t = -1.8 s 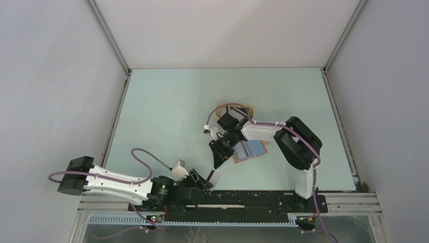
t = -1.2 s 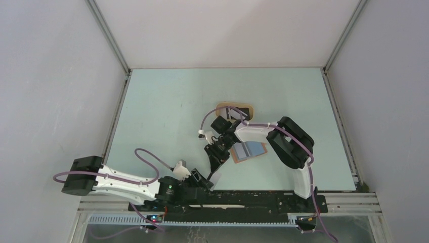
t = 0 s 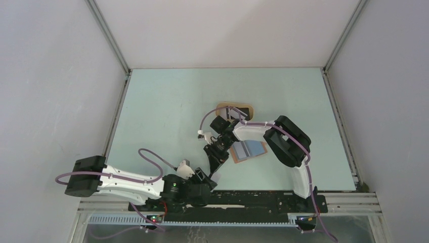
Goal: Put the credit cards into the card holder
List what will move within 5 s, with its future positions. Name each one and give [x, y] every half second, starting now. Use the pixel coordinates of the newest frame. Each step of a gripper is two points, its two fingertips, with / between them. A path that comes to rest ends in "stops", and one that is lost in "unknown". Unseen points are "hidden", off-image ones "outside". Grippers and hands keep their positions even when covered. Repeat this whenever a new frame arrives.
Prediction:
robot's left gripper: [207, 190]/[215, 183] [206, 189]/[214, 182] [196, 156]/[210, 150] [188, 154]/[197, 145] [201, 178]/[213, 166] [215, 188]/[227, 179] [205, 189]/[215, 184] stops
robot's right gripper: [212, 173]/[214, 171] [213, 170]/[215, 168] [230, 139]/[230, 132] [239, 142]/[240, 132] [223, 155]/[225, 148] [221, 159]/[222, 157] [219, 168]/[220, 166] [219, 172]/[220, 170] stops

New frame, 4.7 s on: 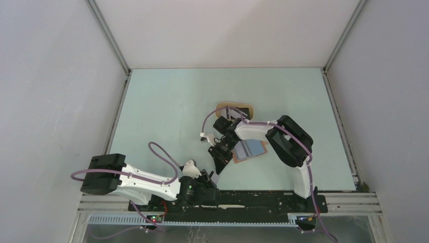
white credit card with black stripe: [212, 181] [213, 180] [213, 179] [214, 178] [216, 176] [217, 173] [218, 170] [217, 166] [217, 158] [217, 150] [234, 160]
robot's left gripper: [206, 190]/[215, 185] [207, 189]/[215, 184] [207, 188]/[215, 183] [209, 188]/[217, 183] [211, 186]/[218, 181] [209, 179]/[216, 174] [213, 169]/[218, 164] [213, 170]/[217, 166] [209, 170]/[209, 170] [213, 154]/[213, 154] [224, 163]/[224, 163]
robot's right gripper: [217, 174]/[219, 172] [216, 173]/[217, 172] [216, 174]/[217, 172] [216, 173]/[217, 172] [217, 171]/[218, 170] [218, 169]/[220, 168] [219, 167]/[221, 167] [219, 167]/[221, 166] [222, 162]/[224, 161] [260, 137]/[260, 125] [268, 162]/[269, 141]

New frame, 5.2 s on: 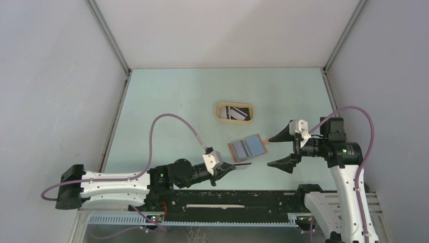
white credit card with black stripe: [242, 166] [248, 164] [250, 163] [251, 161] [253, 146] [253, 139] [252, 140] [251, 143] [250, 146] stops
robot's left gripper: [235, 166]/[235, 166] [245, 161]/[245, 161] [246, 161]/[246, 161] [240, 149]/[245, 161] [231, 142]/[236, 143] [237, 142]/[238, 142] [240, 146]/[240, 146] stops
robot's right gripper: [267, 162]/[268, 141] [258, 163]/[254, 145] [249, 163]/[246, 155] [246, 160]/[246, 160] [251, 134]/[251, 134] [251, 131]/[251, 131] [252, 131]/[252, 131] [251, 135]/[251, 135] [250, 137]/[250, 137] [249, 140]/[249, 140] [247, 143]/[247, 143]

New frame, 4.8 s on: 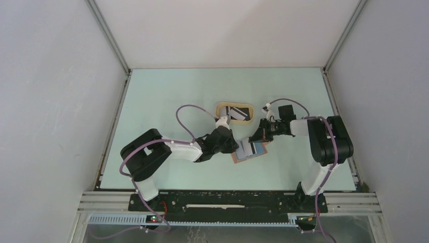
robot's left gripper: [238, 146]/[238, 146] [237, 146]/[237, 146] [234, 148]/[235, 147] [228, 154]/[233, 153] [228, 155]/[233, 154] [229, 154]/[233, 154] [230, 154]/[232, 154] [231, 154]/[233, 154] [231, 154]/[232, 154] [234, 153]/[235, 153] [235, 153]/[236, 153]
robot's right gripper: [249, 141]/[249, 141] [246, 144]/[246, 144] [246, 145]/[246, 145] [245, 145]/[245, 145] [244, 146]/[244, 146] [241, 147]/[241, 147] [240, 147]/[242, 148] [238, 148]/[243, 148] [236, 149]/[243, 149] [238, 150]/[247, 150] [242, 150]/[251, 150]

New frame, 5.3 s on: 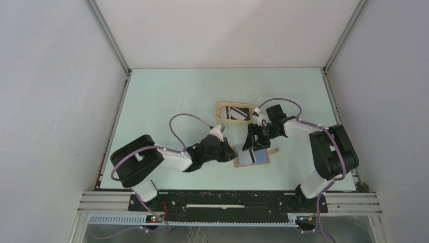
robot's left gripper: [236, 154]/[237, 154] [236, 155]/[237, 155] [236, 157]/[237, 157] [237, 157]/[237, 157] [236, 157]/[237, 157] [228, 143]/[232, 144] [211, 117]/[227, 124] [216, 107]/[228, 110] stops
robot's right gripper: [243, 149]/[252, 150] [244, 150]/[252, 151] [241, 154]/[248, 154] [240, 155]/[248, 155] [242, 153]/[251, 152] [251, 143]/[257, 134] [254, 130]/[259, 115] [236, 107]/[240, 103] [236, 113]/[242, 108] [234, 117]/[242, 109] [237, 115]/[242, 110]

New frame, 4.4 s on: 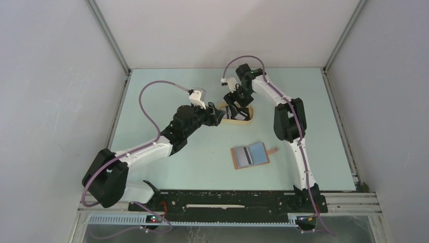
robot's right gripper: [234, 117]/[242, 110] [236, 116]/[242, 110] [238, 113]/[240, 111] [239, 112]/[239, 112] [237, 114]/[238, 113] [239, 117]/[243, 113] [235, 119]/[240, 115] [232, 120]/[236, 115] [235, 119]/[236, 118] stops

